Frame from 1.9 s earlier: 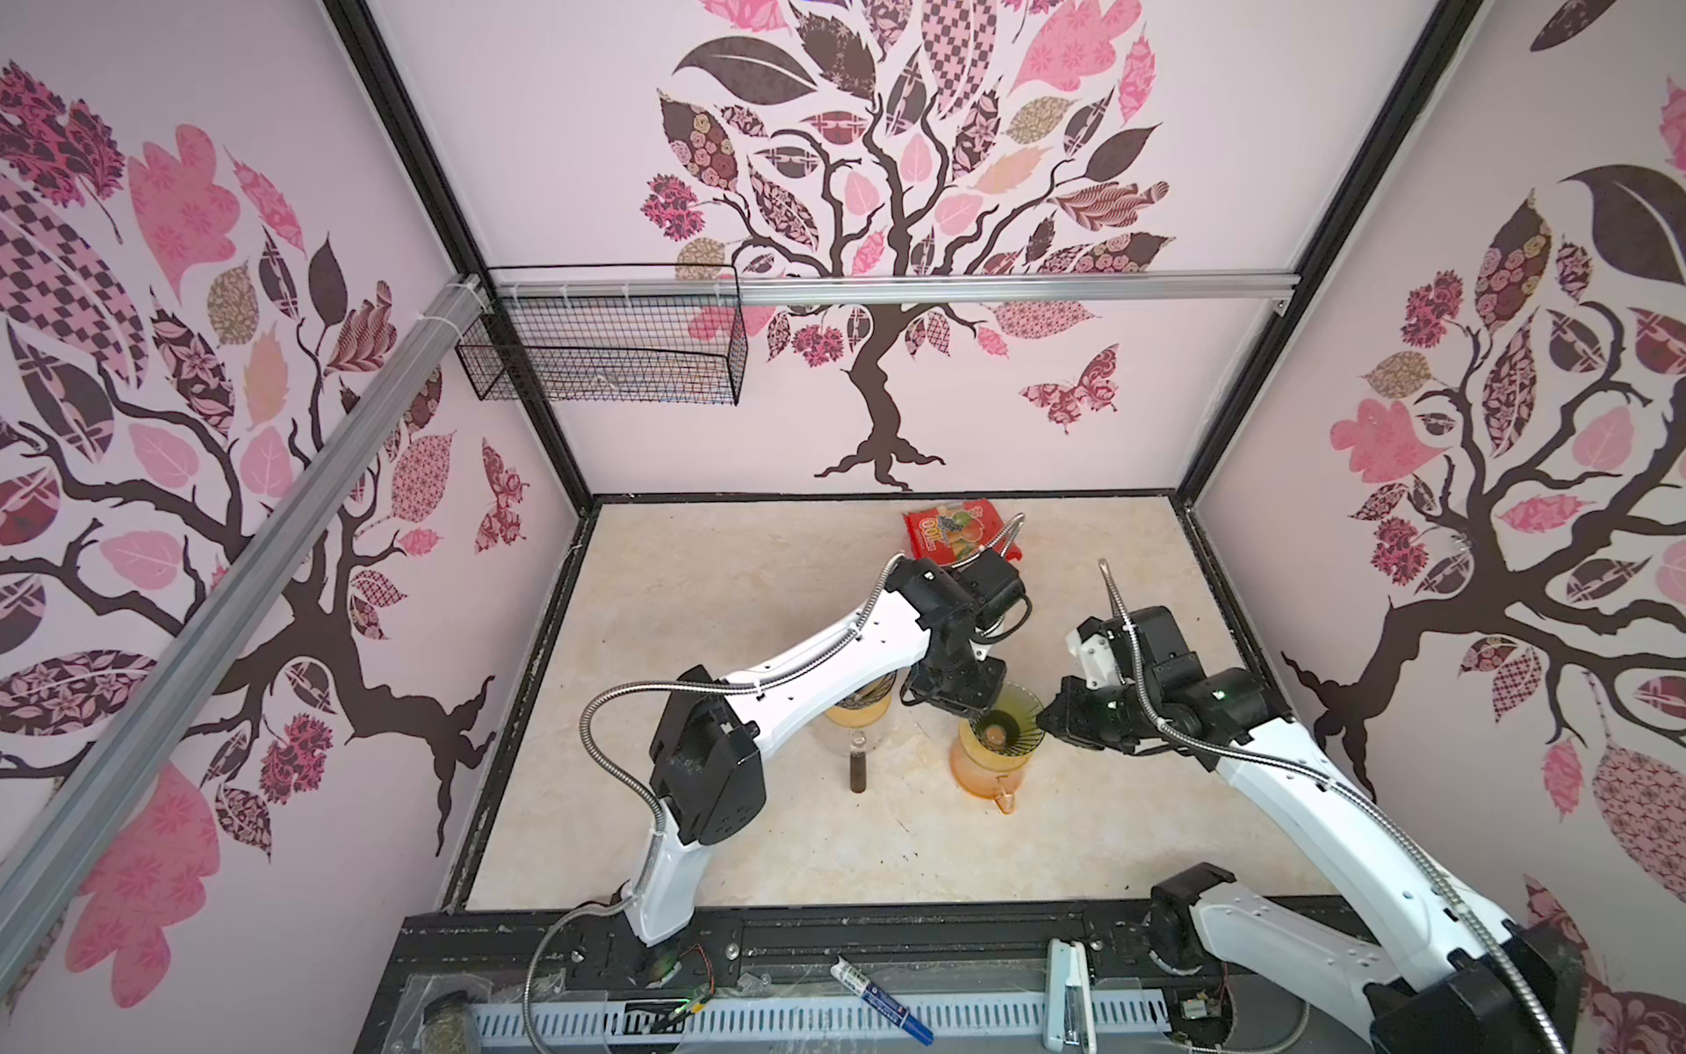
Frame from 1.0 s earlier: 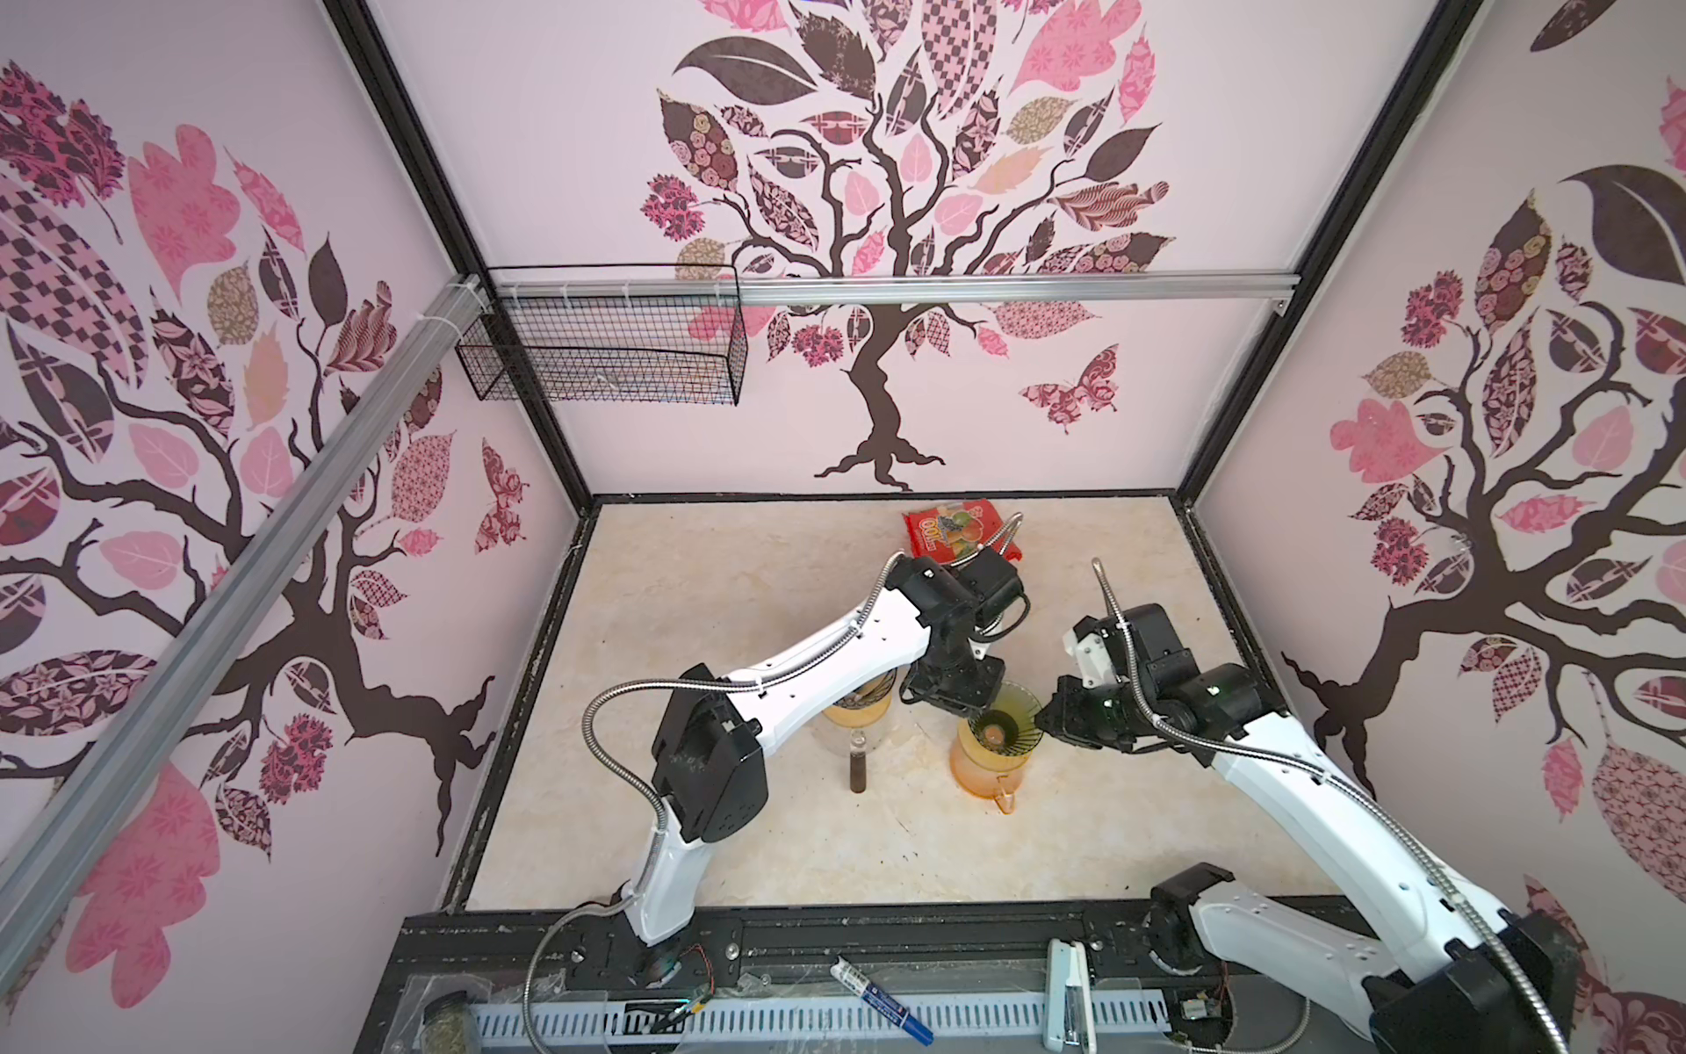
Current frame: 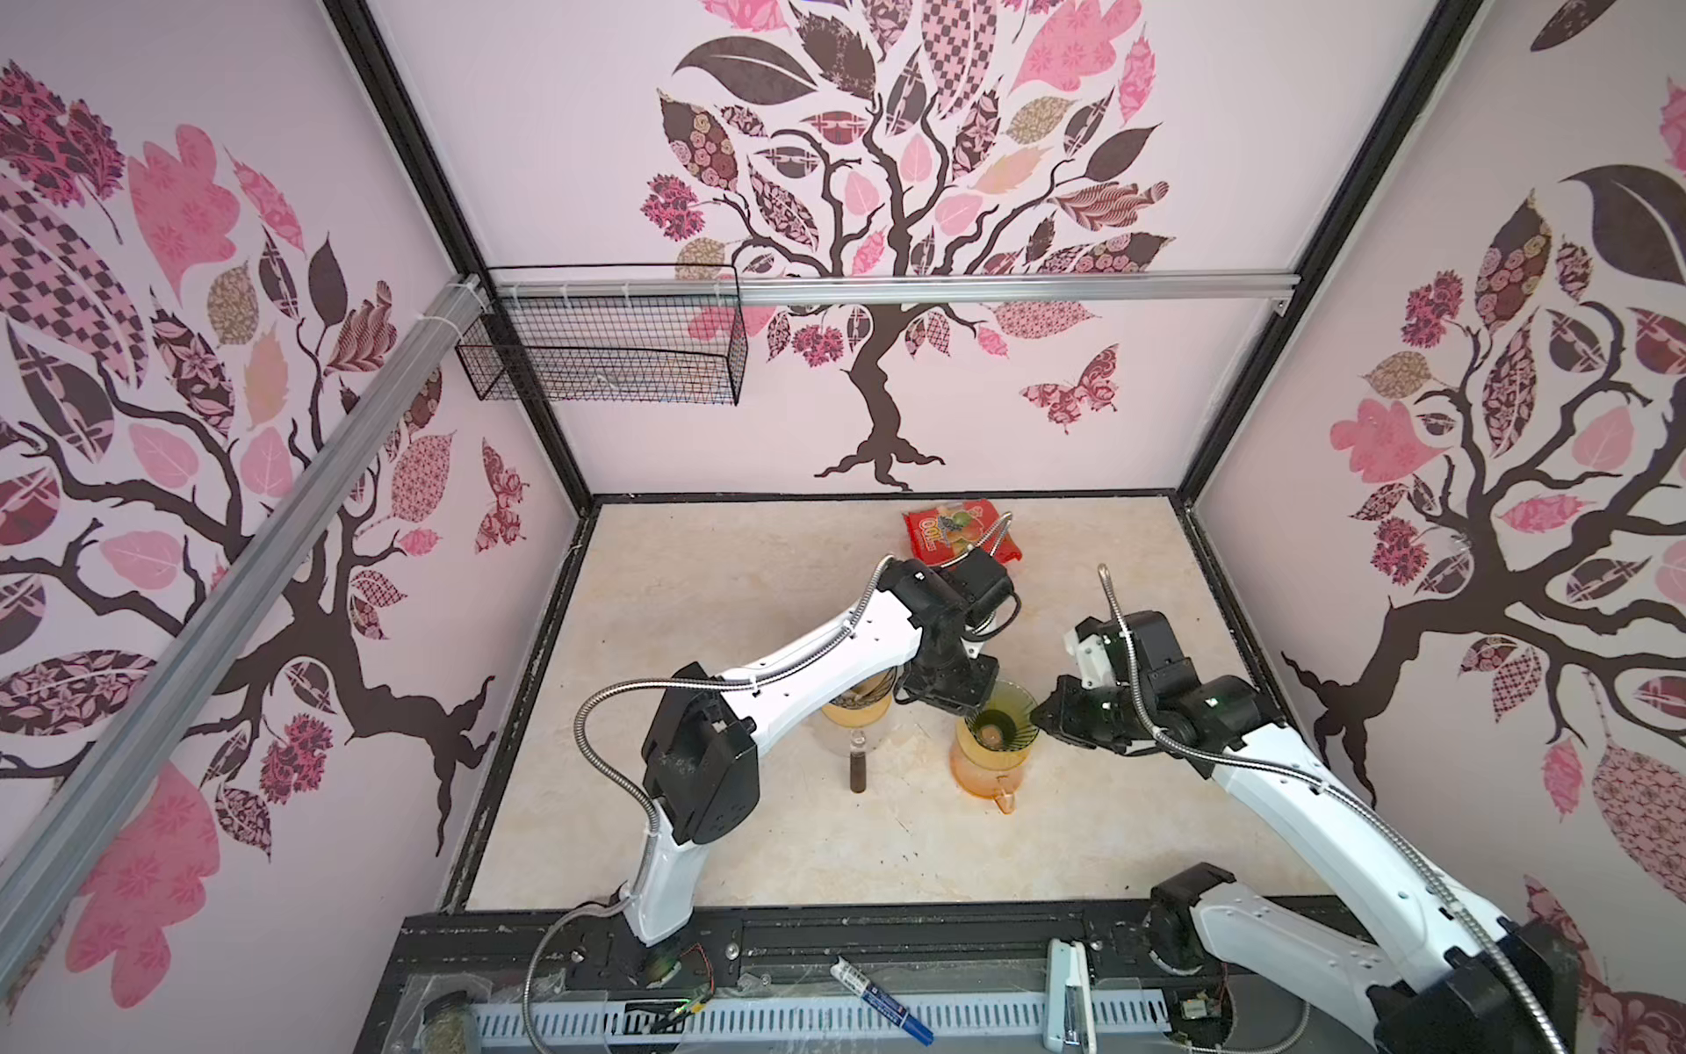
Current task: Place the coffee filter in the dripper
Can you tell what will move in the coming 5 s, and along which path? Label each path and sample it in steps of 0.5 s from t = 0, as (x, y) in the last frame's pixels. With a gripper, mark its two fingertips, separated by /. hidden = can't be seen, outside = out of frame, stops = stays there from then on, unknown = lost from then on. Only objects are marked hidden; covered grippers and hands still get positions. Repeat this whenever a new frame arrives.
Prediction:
left gripper: (972, 711)/(962, 717) (978, 710)/(967, 715) (984, 707)/(973, 712) (987, 704)/(973, 711) (988, 697)/(968, 707) (988, 689)/(965, 700) (986, 681)/(962, 692) (951, 666)/(933, 681) (901, 668)/(889, 687) (875, 684)/(865, 706) (897, 683)/(888, 704)
right gripper: (1030, 711)/(1033, 719) (1036, 713)/(1038, 721) (1042, 714)/(1045, 722) (1043, 712)/(1046, 722) (1045, 707)/(1046, 722) (1050, 702)/(1048, 722) (1051, 686)/(1044, 705) (1044, 661)/(1036, 681) (1024, 628)/(1017, 649) (998, 595)/(993, 615) (985, 580)/(980, 599)

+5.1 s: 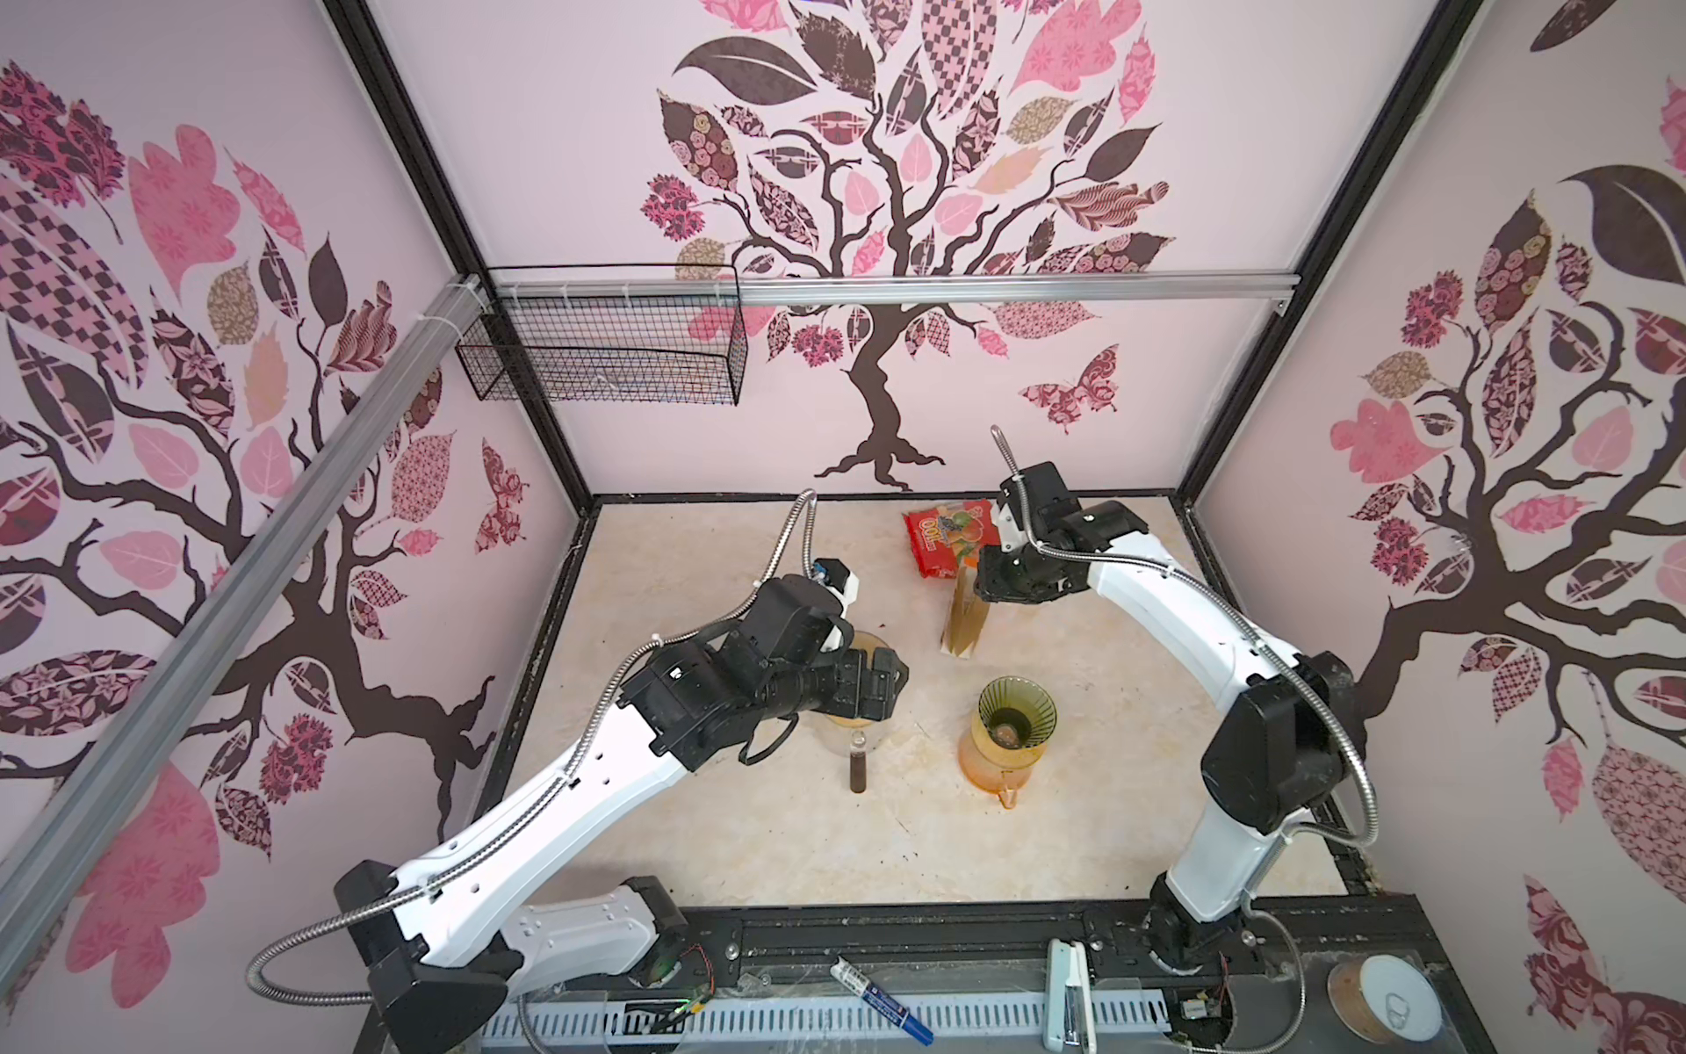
left gripper: (901, 682)/(893, 704) (877, 691)/(865, 712) stops
right gripper: (983, 577)/(977, 596) (965, 573)/(973, 587) (957, 576)/(972, 587) (954, 583)/(970, 592) (956, 589)/(969, 595) (958, 592)/(967, 596) (959, 593)/(964, 596) (962, 590)/(967, 593) (964, 582)/(969, 585) (967, 564)/(972, 567) (975, 542)/(980, 545)

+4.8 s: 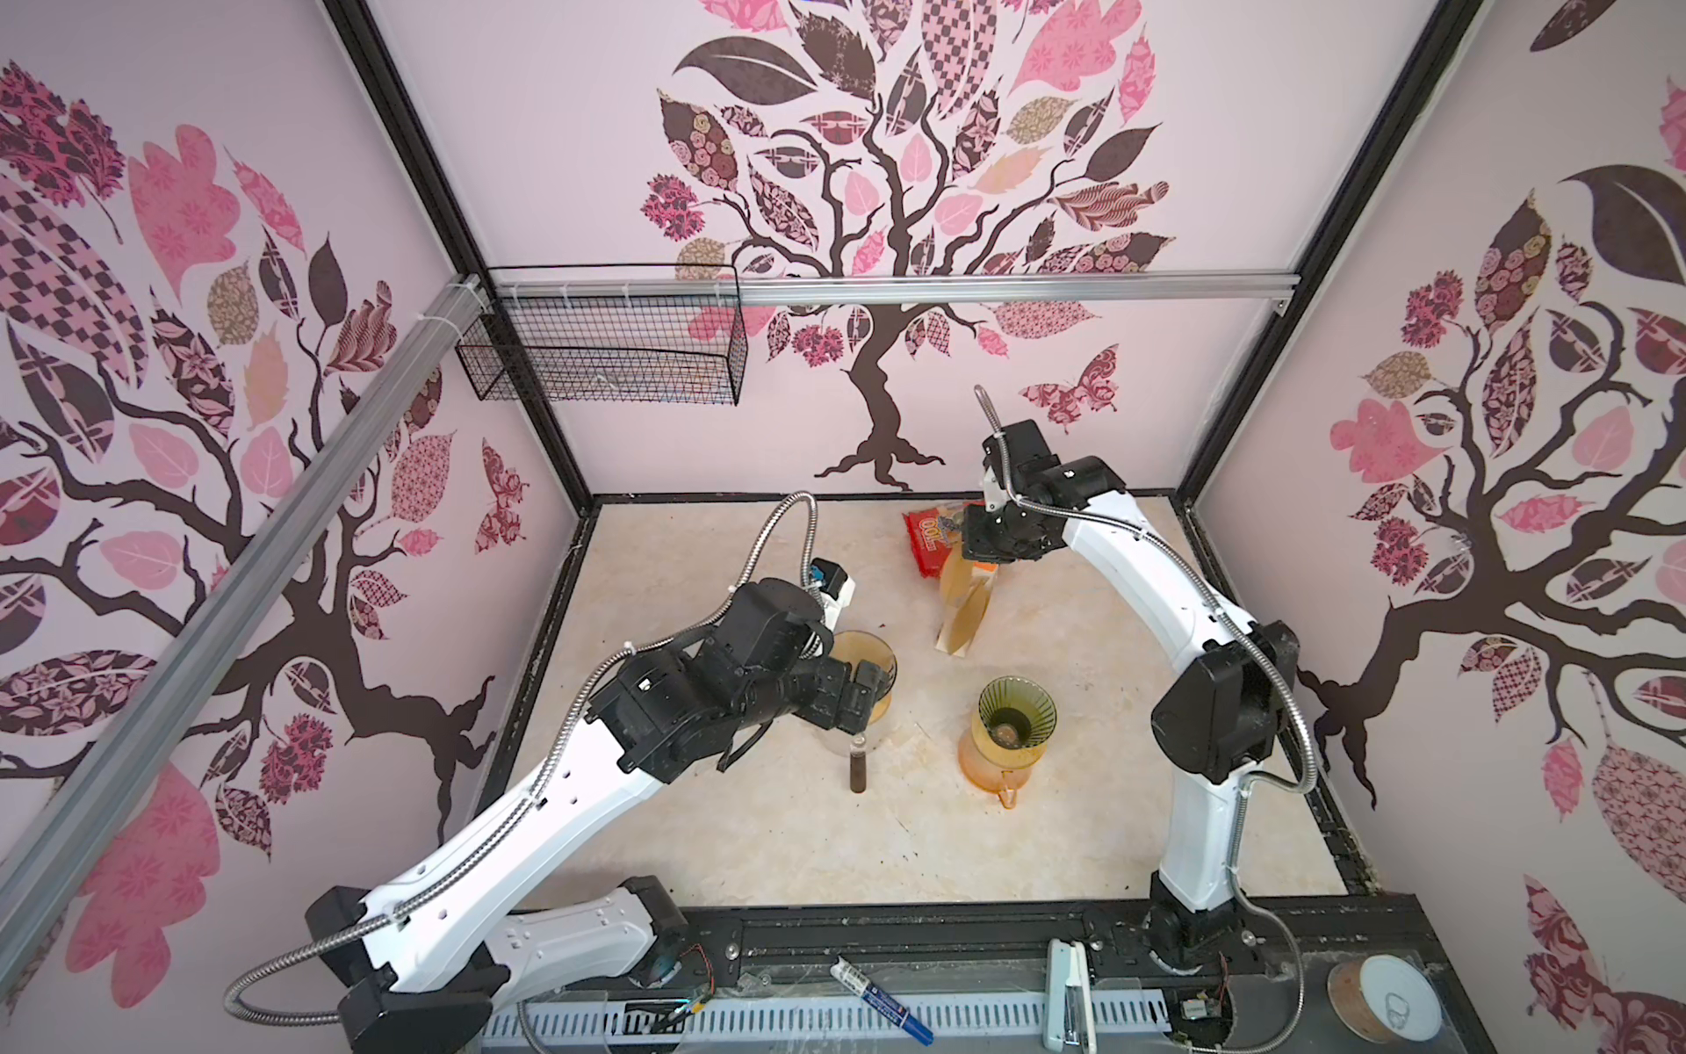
brown paper coffee filter: (964, 593) (972, 569) (1015, 587) (1044, 613) (1037, 657) (1030, 702) stops
left gripper: (877, 696)/(864, 717) (872, 698)/(859, 719) (902, 688)/(886, 710) (932, 684)/(913, 707) (961, 698)/(940, 720) (989, 712)/(966, 733) (1000, 717)/(978, 737) (1003, 717)/(982, 735) (1012, 710)/(993, 728) stops
right gripper: (967, 548)/(972, 551) (991, 530)/(996, 535) (1033, 563)/(1037, 570) (1063, 598)/(1065, 606) (1057, 638)/(1059, 646) (1051, 677)/(1053, 685) (1051, 694)/(1054, 702) (1056, 700)/(1058, 708) (1053, 697)/(1056, 705) stops

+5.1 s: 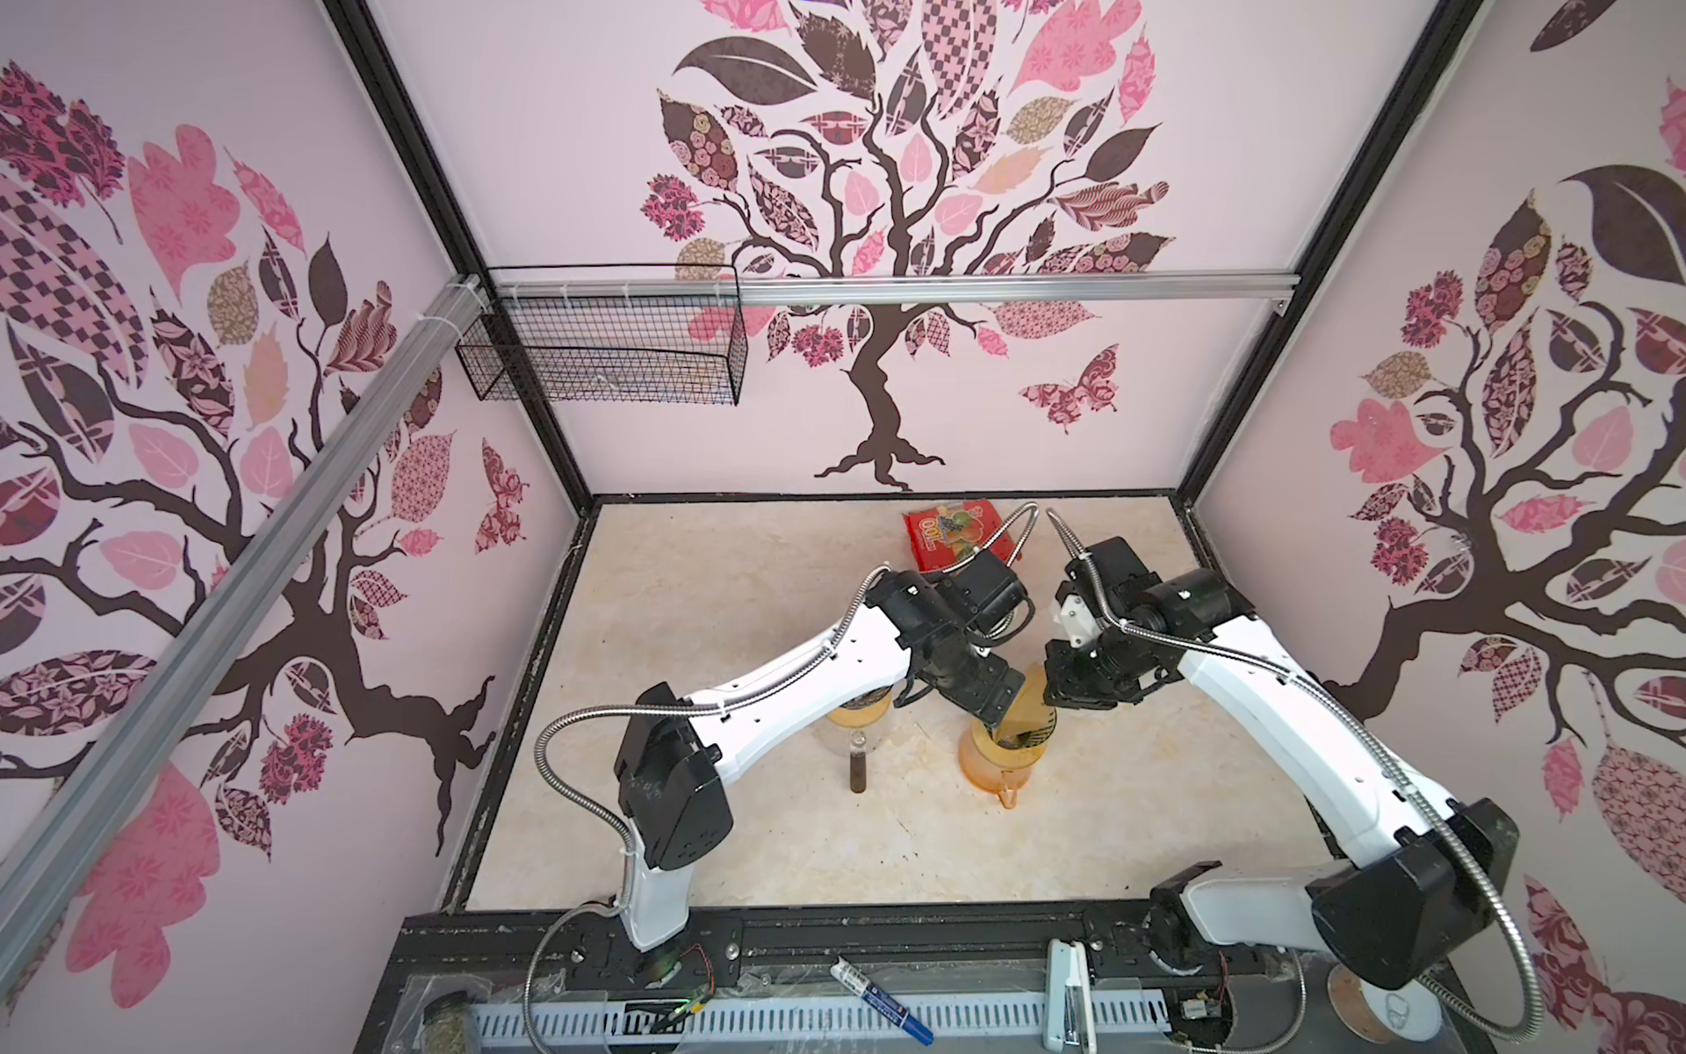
right gripper: (1046, 688)/(1049, 701) (1041, 672)/(1038, 693) (1033, 664)/(1027, 688) (1035, 672)/(1030, 696) (1039, 683)/(1036, 707) (1040, 690)/(1037, 714) (1039, 693)/(1037, 717) (1038, 697)/(1036, 721) (1028, 694)/(1025, 716) (1025, 708)/(1022, 727) (1027, 720)/(1026, 736)

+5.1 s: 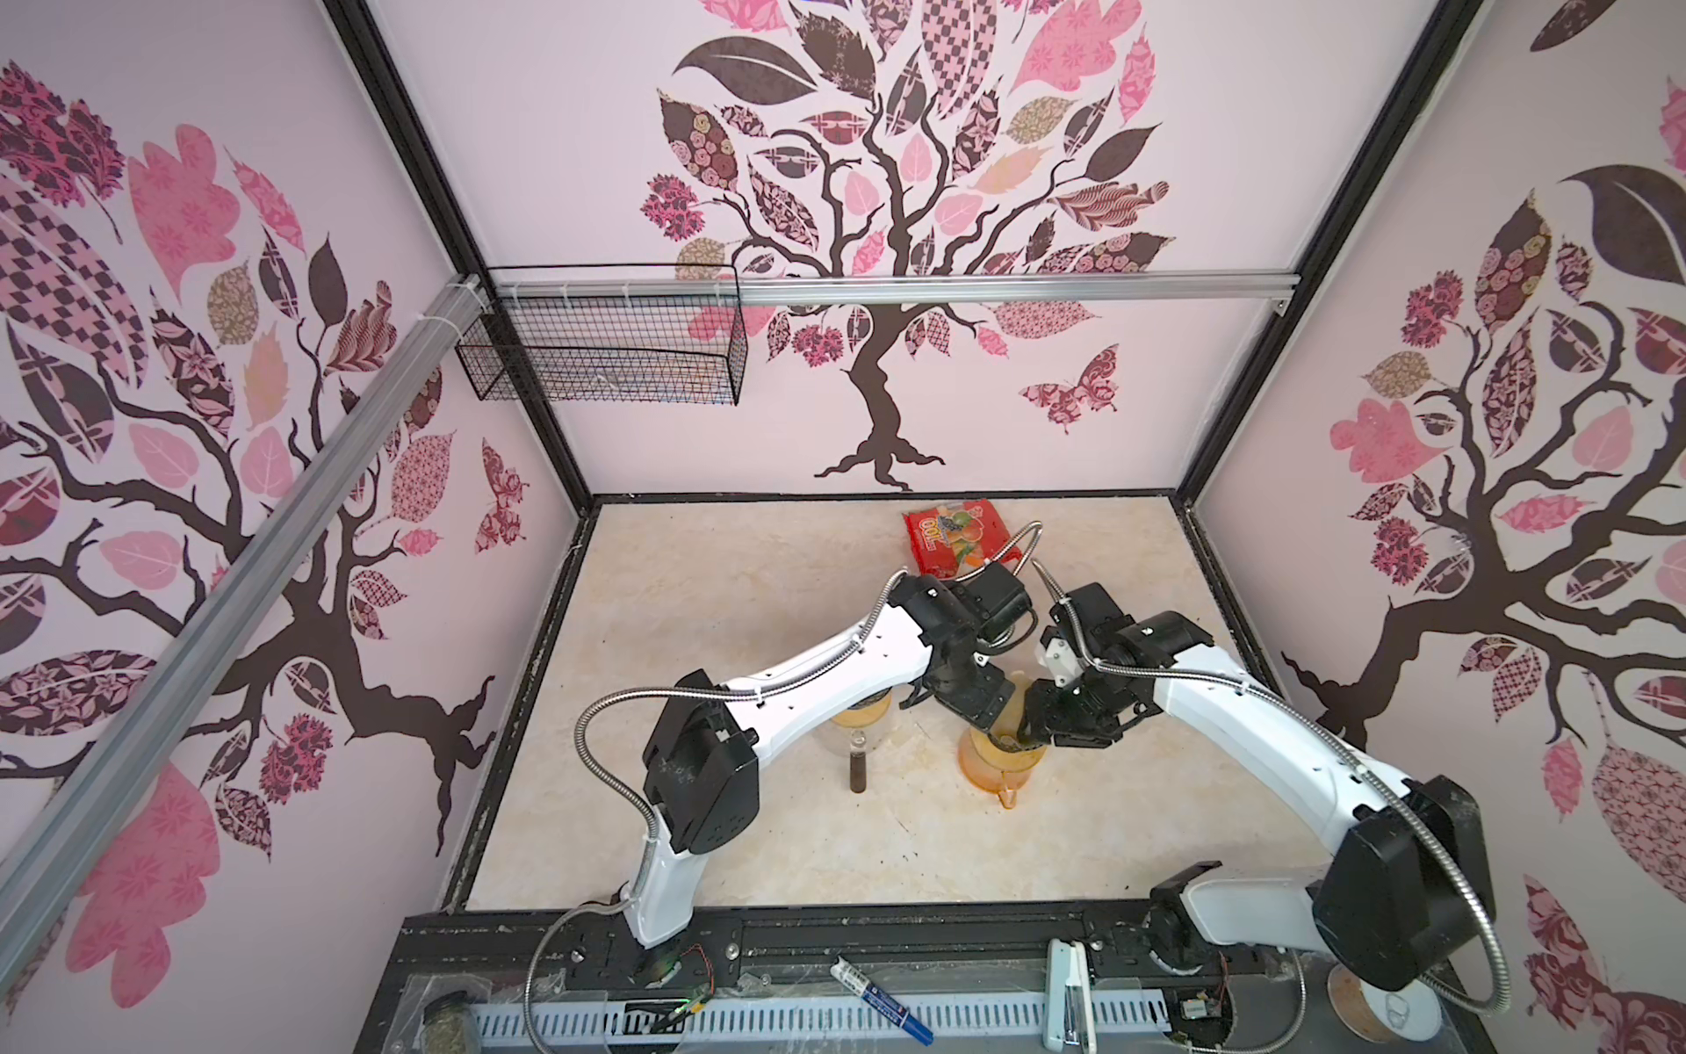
right gripper: (1027, 722)/(1027, 738) (1027, 722)/(1027, 738) (1027, 722)/(1027, 738) (1028, 716)/(1028, 733) (1030, 688)/(1030, 706) stops

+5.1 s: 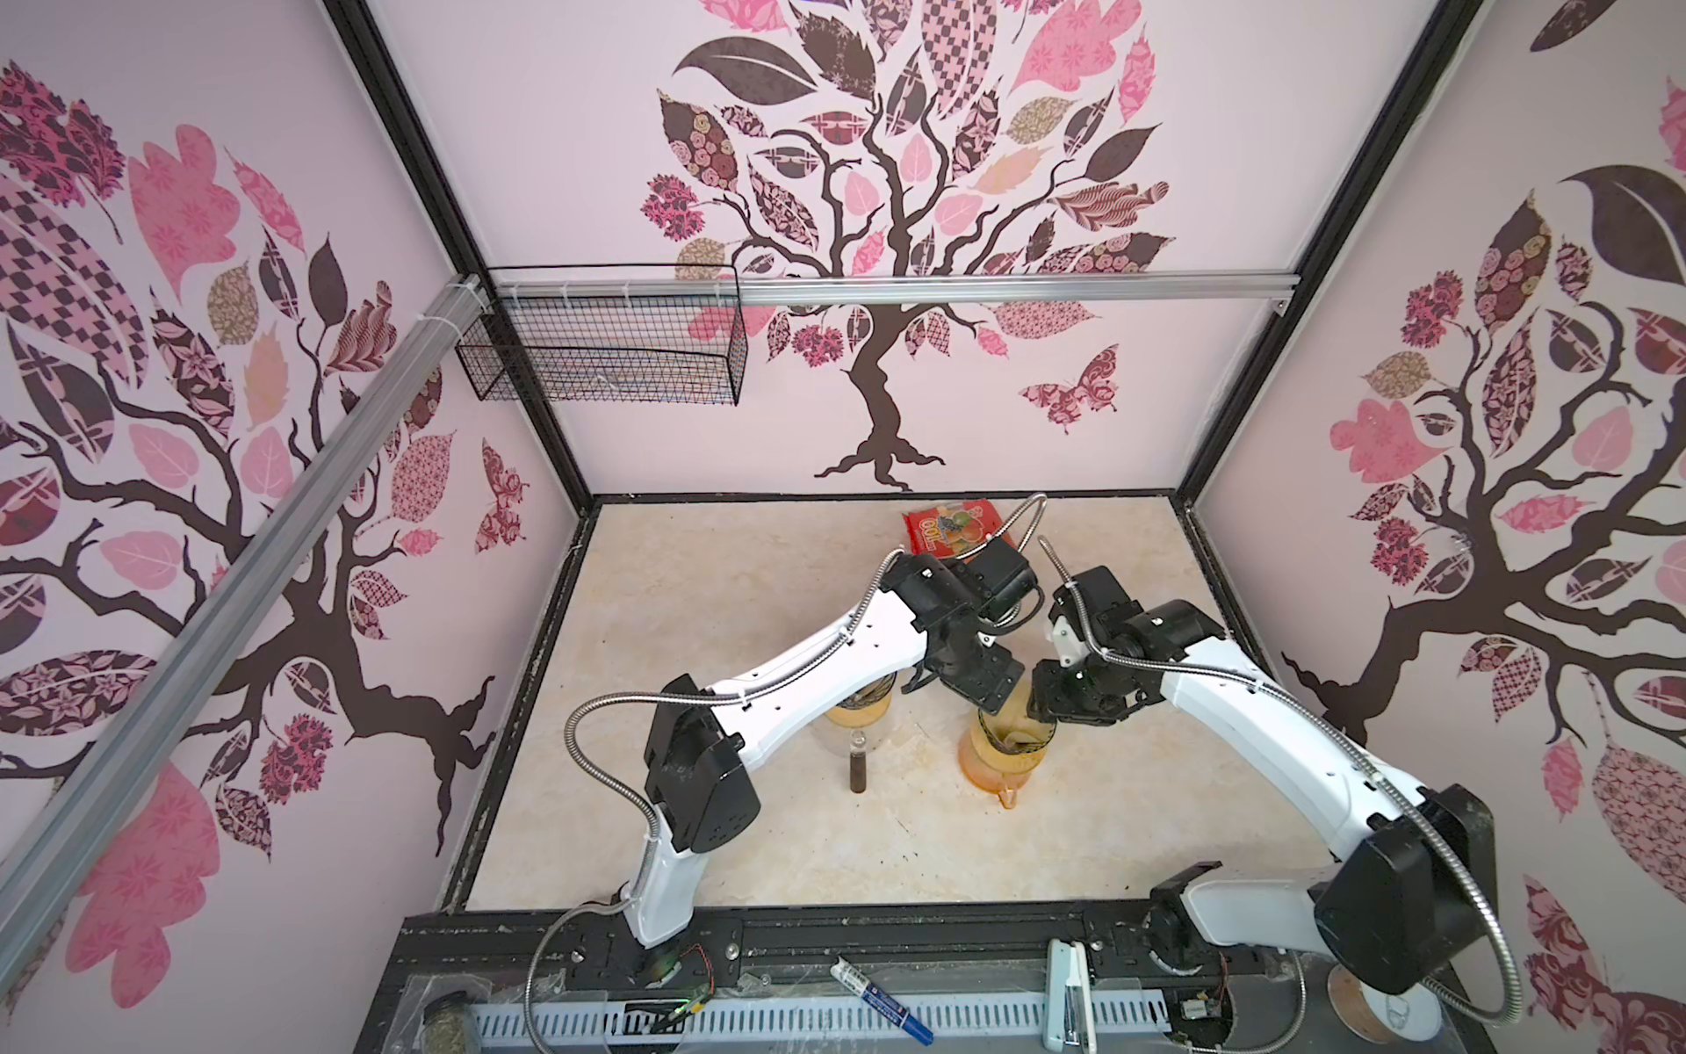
left gripper: (1012, 693)/(991, 709) (1017, 685)/(996, 704) (1010, 666)/(990, 688) (1003, 647)/(984, 672) (923, 601)/(909, 635) (775, 527)/(774, 558) (673, 539)/(688, 565) (680, 598)/(693, 624) (688, 635)/(719, 646) (681, 628)/(715, 632) (674, 622)/(711, 619)
right gripper: (1033, 698)/(1030, 717) (1027, 698)/(1025, 717) (1030, 664)/(1027, 687) (1032, 629)/(1030, 657) (1051, 549)/(1047, 582) (1101, 437)/(1092, 469) (1126, 415)/(1115, 443) (1104, 458)/(1093, 485) (1101, 469)/(1093, 495) (1109, 545)/(1097, 574) (1117, 617)/(1101, 648)

